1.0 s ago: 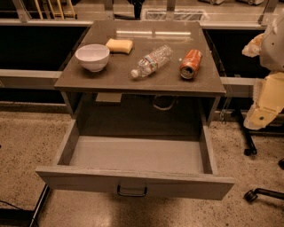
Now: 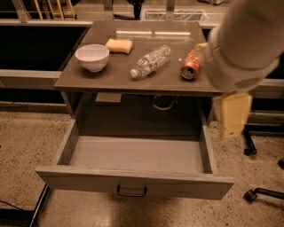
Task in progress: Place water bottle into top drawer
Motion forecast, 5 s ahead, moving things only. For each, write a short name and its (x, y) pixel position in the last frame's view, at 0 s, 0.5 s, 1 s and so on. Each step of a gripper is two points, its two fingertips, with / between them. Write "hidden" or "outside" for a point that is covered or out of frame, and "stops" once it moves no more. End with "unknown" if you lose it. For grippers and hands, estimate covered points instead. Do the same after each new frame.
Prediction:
robot gripper: (193, 53)/(223, 136) (178, 59)/(217, 139) (164, 48)/(209, 118) (155, 35)/(204, 96) (154, 36)/(205, 95) (150, 33)/(202, 83) (140, 30)/(190, 69) (131, 32)/(179, 60) (129, 39)/(173, 62) (134, 47)/(168, 66) (139, 54)/(161, 71)

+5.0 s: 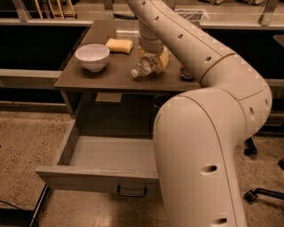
clear plastic water bottle: (152, 61) (152, 63) (153, 63) (150, 84) (148, 108) (150, 115) (146, 129) (146, 135) (147, 141) stops
robot gripper: (139, 54)/(161, 71) (140, 57)/(158, 72) (142, 59)/(158, 74) (139, 79)/(156, 95) (137, 104)/(155, 117) (139, 111)/(157, 123) (136, 125)/(154, 134) (137, 130)/(155, 139) (138, 136)/(155, 143) (135, 136)/(155, 144) (133, 136)/(155, 145)

